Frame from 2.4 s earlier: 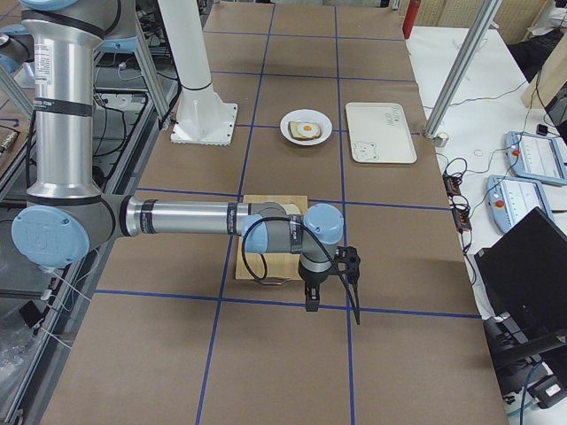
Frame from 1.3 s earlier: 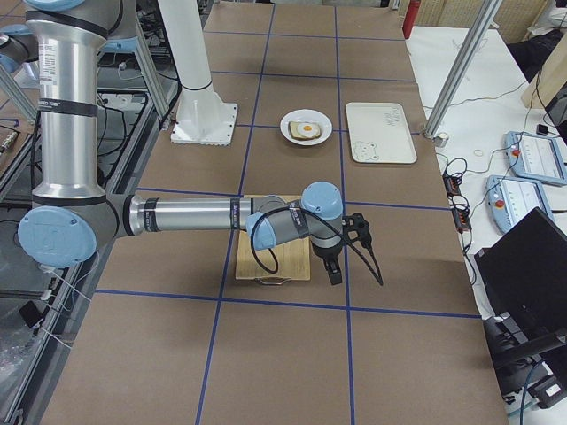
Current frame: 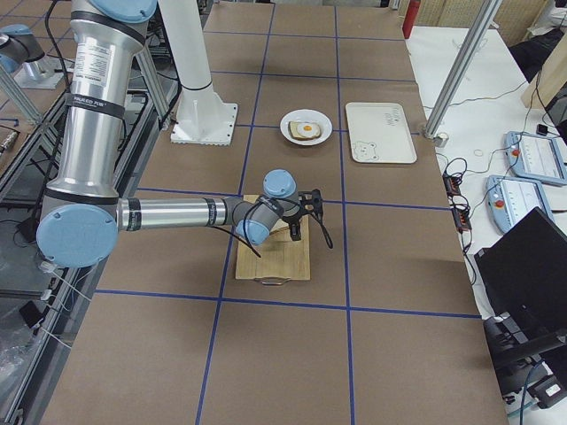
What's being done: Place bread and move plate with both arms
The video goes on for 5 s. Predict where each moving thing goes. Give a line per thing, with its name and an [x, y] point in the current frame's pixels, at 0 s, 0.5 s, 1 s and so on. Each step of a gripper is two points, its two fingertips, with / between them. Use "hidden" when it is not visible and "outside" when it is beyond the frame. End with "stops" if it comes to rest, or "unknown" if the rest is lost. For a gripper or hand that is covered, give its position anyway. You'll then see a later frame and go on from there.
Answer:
robot's right gripper: [297, 216]/[299, 237] [290, 219]/[292, 232] [283, 222]/[286, 233] [282, 223]/[284, 232] [280, 229]/[281, 233] [278, 232]/[279, 235] [279, 230]/[279, 231] [280, 228]/[280, 229] [283, 219]/[283, 219] [283, 221]/[283, 222] [280, 220]/[280, 235]

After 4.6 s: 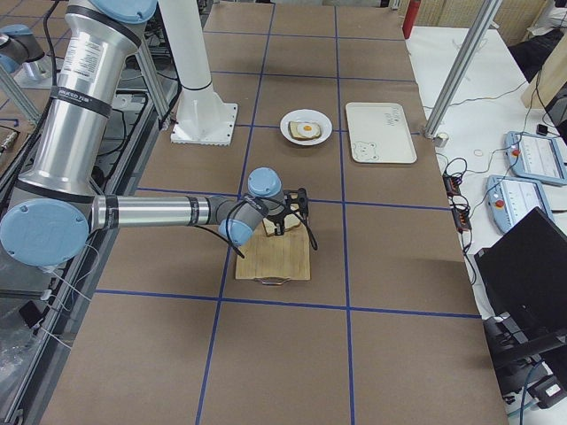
plain bread slice: [282, 220] [282, 220] [282, 220] [282, 220] [282, 220] [282, 220] [283, 216] [287, 205] [291, 193] [309, 165] [312, 145]
robot's right gripper: [282, 223]/[282, 226] [279, 220]/[279, 235] [271, 229]/[271, 239] [268, 232]/[268, 238] [268, 231]/[267, 237] [267, 233]/[267, 234] [267, 230]/[267, 231] [271, 220]/[271, 220] [280, 199]/[280, 200] [297, 172]/[297, 173] [313, 134]/[313, 134]

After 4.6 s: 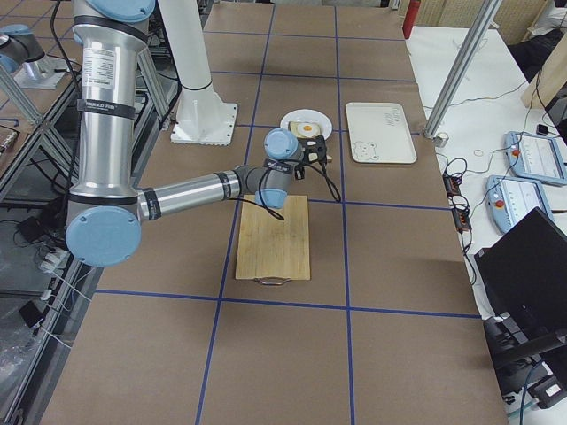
plain bread slice: [314, 158] [311, 142] [309, 125] hidden hidden hidden hidden [305, 123] stops
robot's left gripper: outside outside outside outside outside outside outside outside/[329, 2] [321, 35]/[319, 35] [307, 76]/[307, 75] [295, 104]/[295, 103]
robot's right gripper: [302, 164]/[303, 165] [312, 127]/[312, 128] [301, 121]/[301, 122] [294, 126]/[295, 127] [306, 117]/[306, 132] [335, 141]/[336, 162] [346, 210]/[353, 232] [322, 274]/[331, 304] [310, 284]/[314, 317] [315, 277]/[317, 309] [315, 276]/[318, 309]

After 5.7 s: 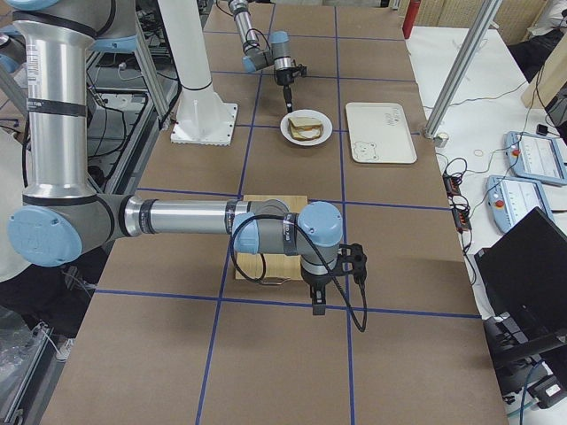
plain bread slice: [305, 123] [306, 124] [307, 124] [310, 124] [314, 121] [319, 119] [354, 116] [379, 116] [378, 122] stops
round white plate: [306, 127] [307, 128] [308, 129] [311, 128] [315, 126] [320, 123] [356, 120] [382, 119] [381, 125] stops
toast with fried egg: [305, 130] [306, 131] [307, 132] [310, 131] [314, 129] [319, 127] [354, 124] [379, 123] [378, 129] stops
robot's left gripper: [291, 113]/[291, 112] [295, 113]/[296, 113] [299, 115]/[301, 115] [301, 117]/[302, 117] [302, 117]/[302, 117] [310, 110]/[310, 109] [344, 102]/[344, 102] [368, 109]/[369, 108] [365, 115]/[366, 115] [351, 109]/[359, 107] [348, 76]/[354, 78]

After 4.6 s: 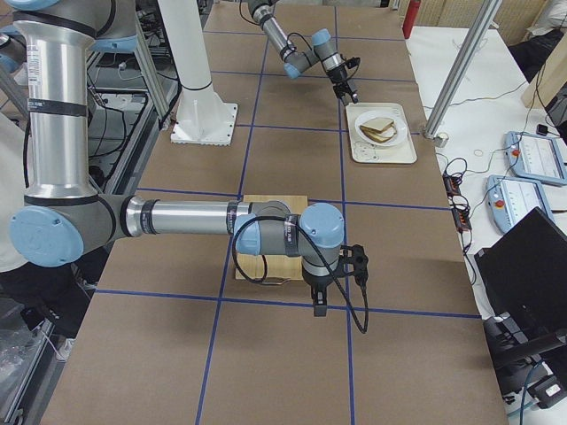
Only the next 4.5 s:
robot's left gripper: [348, 105]/[357, 103] [351, 65]/[355, 68] [356, 23]/[352, 33] outside outside outside outside outside stops

